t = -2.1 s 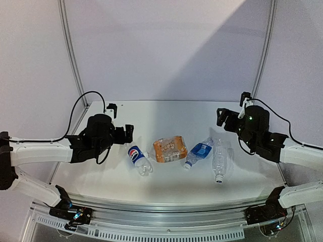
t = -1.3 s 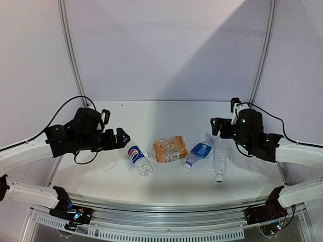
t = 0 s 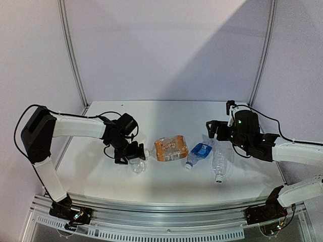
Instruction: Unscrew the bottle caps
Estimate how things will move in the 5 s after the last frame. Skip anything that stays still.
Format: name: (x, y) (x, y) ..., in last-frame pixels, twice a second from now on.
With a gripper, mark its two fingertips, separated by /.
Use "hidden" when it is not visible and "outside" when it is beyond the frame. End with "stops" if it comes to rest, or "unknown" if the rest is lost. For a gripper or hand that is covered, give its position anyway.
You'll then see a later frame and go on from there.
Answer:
clear Pepsi bottle: (134, 156) (129, 155) (137, 131) (141, 148) (158, 159) (159, 157) (158, 158) (158, 158) (158, 159) (158, 159) (157, 162)
blue bottle cap: hidden hidden (143, 103) (154, 126) (179, 145) (180, 142) (179, 144) (180, 144) (180, 145) (181, 146) (180, 150)
robot's left gripper: (127, 163)/(145, 159) (124, 161)/(138, 159) (130, 141)/(141, 145) (136, 155)/(145, 165) (146, 164)/(152, 176) stops
robot's right gripper: (207, 123)/(226, 124) (207, 123)/(225, 124) (201, 126)/(217, 125) (189, 99)/(200, 97) (191, 134)/(199, 134) (185, 139)/(191, 142) (180, 143)/(184, 144) stops

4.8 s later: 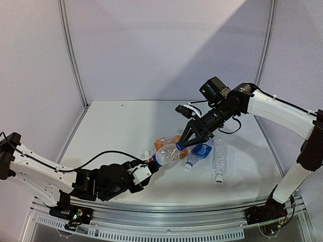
clear Pepsi bottle: (158, 159) (155, 168) (156, 169) (156, 166) (156, 163) (156, 163) (156, 163) (155, 163) (156, 167) stops
blue bottle cap: (181, 146) (177, 158) (181, 159) (181, 154) (180, 151) (180, 151) (180, 151) (177, 151) (179, 157) stops
robot's left gripper: (146, 162)/(152, 173) (146, 169)/(151, 179) (148, 170)/(152, 180) (148, 168)/(152, 177) (145, 164)/(150, 173) (145, 164)/(149, 172) (145, 164)/(149, 172) (146, 164)/(150, 171) (145, 168)/(148, 175) stops
robot's right gripper: (180, 145)/(183, 146) (176, 156)/(177, 151) (184, 163)/(180, 155) (186, 151)/(186, 131) (187, 136)/(196, 135) (178, 147)/(185, 149) (177, 149)/(182, 151) (175, 148)/(178, 146) (181, 163)/(177, 157) (188, 175)/(179, 141) (191, 136)/(202, 133)

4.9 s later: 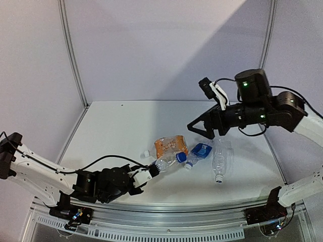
blue bottle cap: (181, 157) (182, 158) (181, 157) (181, 156) (182, 160) (183, 164) (182, 159) (182, 159) stops
robot's right gripper: (188, 127)/(201, 118) (185, 148)/(194, 152) (181, 152)/(188, 157) (181, 157)/(185, 159) (182, 163)/(182, 156) (186, 173)/(178, 158) (197, 149)/(204, 116) (186, 150)/(199, 146) (178, 158)/(189, 158) (179, 158)/(186, 159) (179, 157)/(185, 158)

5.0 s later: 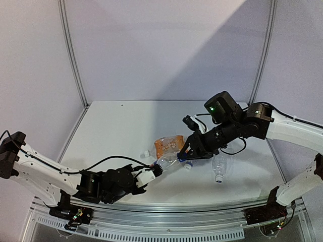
clear Pepsi bottle: (159, 165) (160, 165) (161, 167) (162, 170) (162, 173) (159, 166) (139, 149) (113, 131) (101, 128) (104, 129) (111, 132)
blue bottle cap: (182, 157) (183, 157) (186, 159) (189, 162) (190, 166) (198, 165) hidden hidden hidden hidden (163, 188)
robot's left gripper: (148, 167)/(151, 171) (149, 166)/(152, 171) (151, 169)/(153, 173) (155, 170)/(158, 175) (155, 172)/(157, 177) (153, 173)/(155, 178) (132, 151)/(136, 155) (113, 140)/(118, 142) (103, 136)/(107, 138) (106, 138)/(110, 140) (109, 139)/(113, 142)
robot's right gripper: (179, 157)/(185, 158) (180, 154)/(183, 151) (185, 163)/(182, 155) (190, 168)/(186, 160) (190, 170)/(186, 162) (198, 174)/(193, 167) (194, 166)/(195, 157) (174, 179)/(176, 173) (160, 185)/(162, 180) (160, 190)/(164, 183) (156, 167)/(162, 157)

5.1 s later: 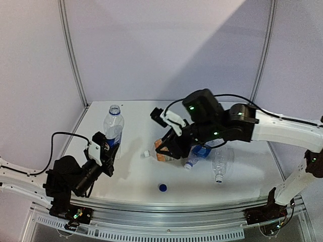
clear Pepsi bottle: (113, 133) (132, 144) (134, 144) (133, 143) (151, 131) (134, 113) (136, 117) (141, 120) (144, 120) (146, 121) (145, 123)
robot's left gripper: (114, 142)/(119, 145) (132, 152)/(136, 156) (134, 153)/(138, 156) (130, 151)/(138, 158) (121, 141)/(138, 154) (87, 134)/(108, 139) (89, 134)/(110, 140) (90, 134)/(111, 140) stops
robot's right gripper: (157, 152)/(162, 142) (148, 131)/(155, 119) (139, 127)/(147, 120) (136, 124)/(141, 120) (148, 111)/(155, 107) (130, 89)/(137, 85) (134, 99)/(140, 97) (137, 97)/(143, 96) (141, 99)/(147, 97) (142, 102)/(148, 100) (139, 107)/(149, 103)

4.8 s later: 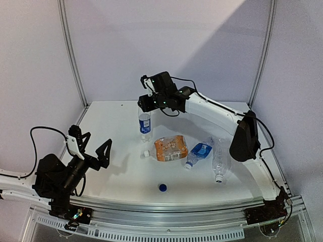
orange-label bottle: (169, 149) (169, 149) (169, 149) (169, 149) (169, 149) (169, 149) (169, 150) (169, 151) (170, 152) (171, 153) (175, 153)
robot's left gripper: (91, 134)/(112, 141) (92, 134)/(112, 142) (92, 134)/(113, 142) (93, 135)/(114, 143) (94, 135)/(115, 143) (97, 135)/(119, 144) stops
robot's right gripper: (140, 103)/(149, 101) (137, 108)/(148, 104) (137, 106)/(153, 101) (143, 110)/(160, 103) (163, 135)/(174, 119) (171, 146)/(175, 127) (171, 154)/(174, 139) (166, 160)/(166, 144) (167, 161)/(166, 152) (167, 159)/(166, 158) (171, 149)/(171, 148)

